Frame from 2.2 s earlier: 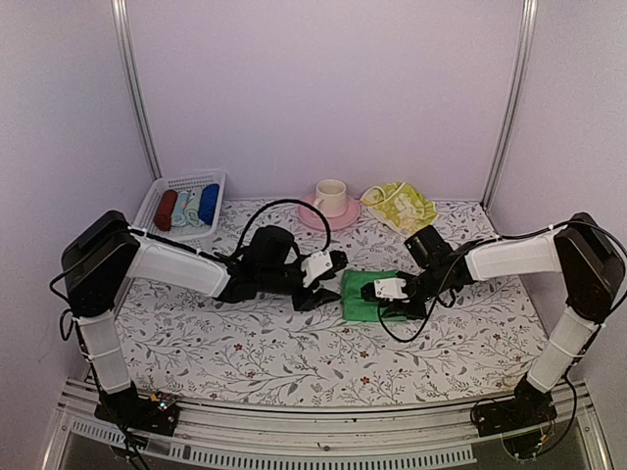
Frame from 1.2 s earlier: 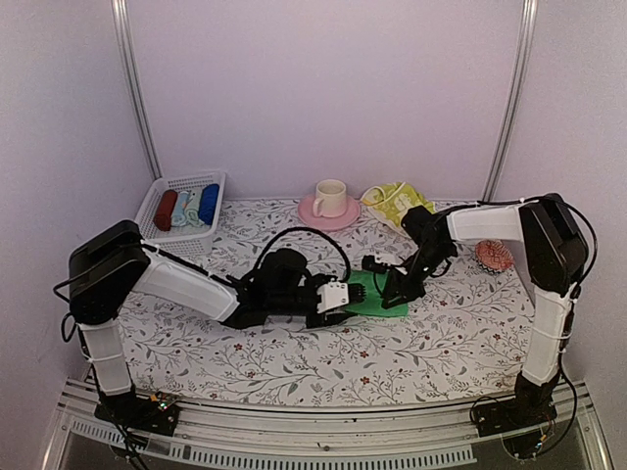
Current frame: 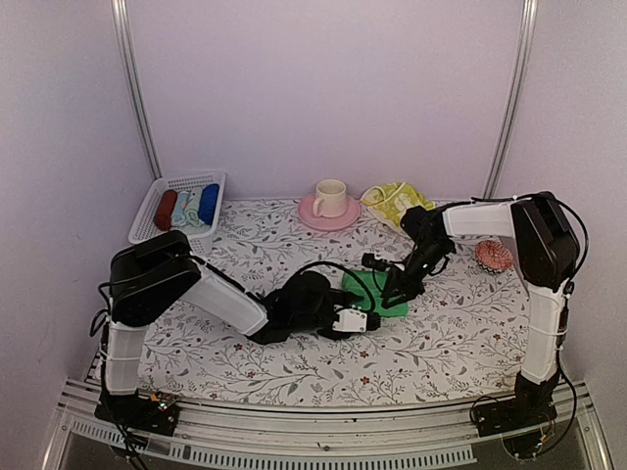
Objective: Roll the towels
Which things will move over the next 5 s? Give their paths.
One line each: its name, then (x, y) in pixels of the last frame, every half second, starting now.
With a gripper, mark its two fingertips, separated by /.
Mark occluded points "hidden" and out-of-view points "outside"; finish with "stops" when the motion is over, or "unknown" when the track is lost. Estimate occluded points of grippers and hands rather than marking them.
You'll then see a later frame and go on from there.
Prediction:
robot's left gripper: (361, 298)/(359, 322) (358, 297)/(358, 310) (360, 301)/(360, 304) (361, 297)/(361, 302) (360, 297)/(361, 302) (359, 296)/(360, 301) (358, 296)/(359, 300) (356, 292)/(359, 303) (325, 286)/(335, 309) (338, 276)/(345, 304) (350, 284)/(356, 311)
robot's right gripper: (384, 307)/(384, 301) (384, 307)/(383, 300) (387, 305)/(385, 293) (405, 312)/(402, 284) (389, 308)/(387, 280) (387, 307)/(387, 284) (389, 311)/(388, 291) (387, 305)/(387, 297) (380, 301)/(380, 296) (379, 294)/(379, 290) (380, 291)/(381, 290)

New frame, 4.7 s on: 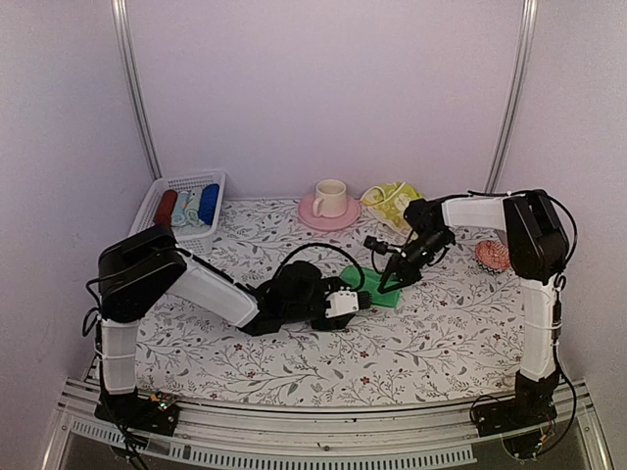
green towel: (371, 287) (371, 287) (371, 287) (369, 289) (364, 298) (360, 310) (360, 309) (361, 308) (361, 307) (360, 309) (359, 293)
robot's left gripper: (349, 287)/(352, 314) (350, 285)/(360, 311) (367, 285)/(377, 311) (353, 275)/(361, 294) (349, 276)/(354, 298) (353, 293)/(355, 311) (353, 299)/(356, 308) (353, 293)/(356, 302) (352, 291)/(355, 300) (353, 292)/(357, 302) (325, 263)/(344, 291)
robot's right gripper: (380, 291)/(380, 289) (380, 290)/(380, 289) (381, 289)/(381, 288) (381, 289)/(381, 289) (374, 308)/(374, 308) (373, 313)/(372, 313) (373, 313)/(371, 313) (377, 287)/(376, 281) (374, 298)/(375, 295) (368, 309)/(368, 308) (362, 308)/(362, 308)

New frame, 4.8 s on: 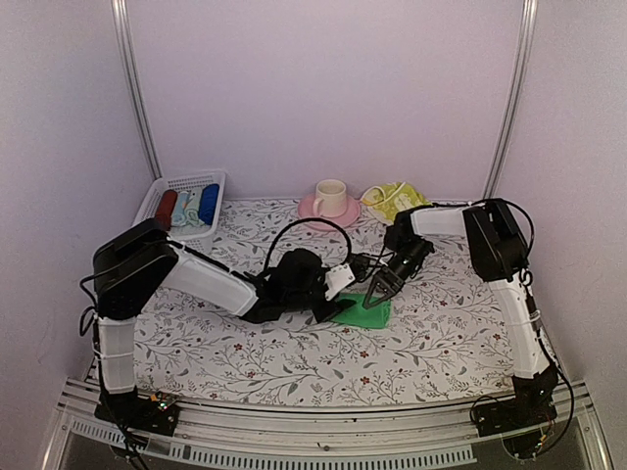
green towel: (360, 310) (358, 259) (355, 227) (351, 221) (349, 214) (343, 215) (339, 215) (335, 219) (326, 217) (319, 216) (313, 223)
robot's left gripper: (342, 282)/(352, 302) (307, 238)/(340, 258) (315, 237)/(346, 237) (325, 242)/(350, 224) (319, 238)/(335, 216) (321, 239)/(335, 216) (318, 238)/(337, 226) (329, 235)/(346, 217) (324, 239)/(336, 218) (322, 243)/(331, 226) (308, 245)/(321, 228)
robot's right gripper: (366, 309)/(366, 309) (361, 269)/(361, 268) (368, 240)/(370, 237) (365, 228)/(368, 224) (363, 227)/(365, 223) (351, 227)/(354, 223) (352, 226)/(355, 223) (348, 233)/(350, 229) (340, 238)/(342, 234) (336, 237)/(338, 232) (333, 240)/(335, 235)

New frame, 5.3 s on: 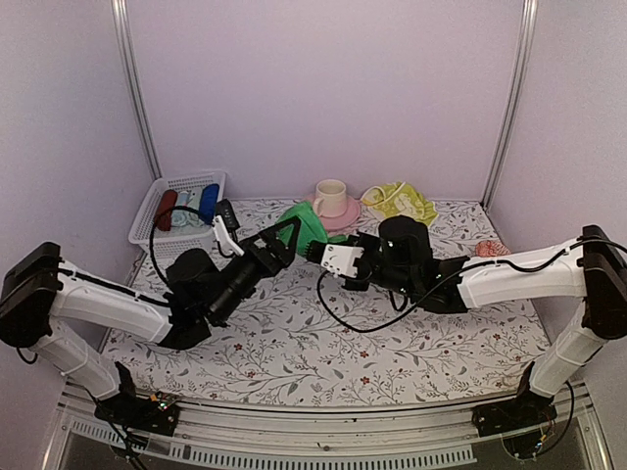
green towel: (310, 227) (318, 274) (326, 320) (333, 314) (336, 314) (337, 318) (337, 318) (315, 288) (258, 222) (205, 197) (198, 207)
robot's left gripper: (276, 230)/(299, 220) (288, 220)/(312, 261) (333, 280)/(329, 326) (334, 287)/(336, 330) (340, 297)/(344, 326) (331, 296)/(337, 328) (333, 313)/(334, 315) (315, 299)/(316, 301) (256, 222)/(258, 222) (182, 184)/(184, 184) (190, 206)/(191, 206)
robot's right gripper: (326, 253)/(327, 247) (337, 303)/(336, 298) (345, 318)/(343, 313) (347, 314)/(346, 309) (349, 312)/(348, 307) (350, 314)/(349, 309) (351, 315)/(350, 310) (365, 306)/(358, 263) (369, 289)/(367, 246) (367, 291)/(366, 249) (366, 295)/(364, 254)

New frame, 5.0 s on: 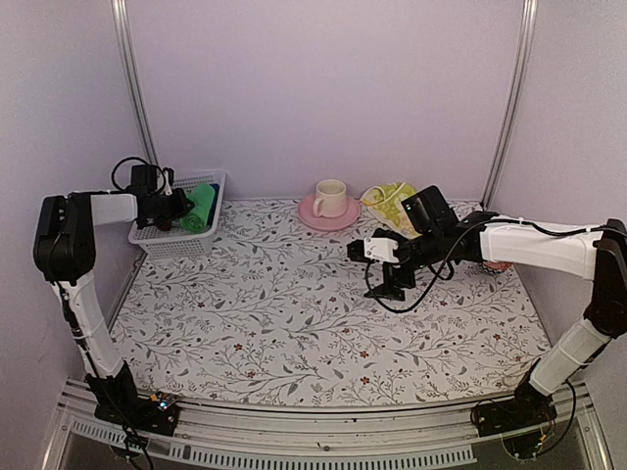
green towel: (198, 209) (199, 216) (199, 218) (198, 222) (203, 225) (202, 229) (201, 229) (200, 229) (197, 232) (194, 237) (192, 237)
white plastic basket: (179, 213) (179, 215) (179, 217) (178, 219) (179, 220) (178, 224) (178, 225) stops
robot's left gripper: (190, 206)/(191, 206) (194, 221)/(195, 220) (192, 222)/(194, 221) (192, 226)/(193, 225) (198, 237)/(199, 236) (191, 245)/(199, 233) (181, 236)/(192, 224) (189, 222)/(202, 212) (196, 231)/(199, 228) (186, 240)/(189, 236) (176, 248)/(187, 235)
robot's right gripper: (366, 295)/(364, 254) (366, 296)/(364, 255) (367, 295)/(365, 255) (366, 296)/(365, 255) (365, 297)/(363, 256) (364, 297)/(362, 255) (363, 298)/(361, 257) (362, 301)/(360, 260) (362, 303)/(359, 262) stops

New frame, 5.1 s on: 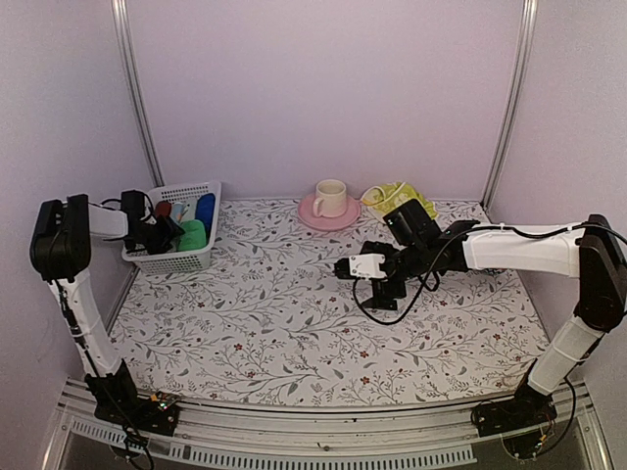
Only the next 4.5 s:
robot's left gripper: (172, 245)/(183, 232) (166, 239)/(180, 228) (184, 220)/(200, 212) (187, 237)/(204, 232) (189, 242)/(202, 238) (192, 241)/(197, 238) (196, 239)/(200, 236) (197, 244)/(207, 236) (189, 230)/(204, 219) (196, 230)/(204, 225)

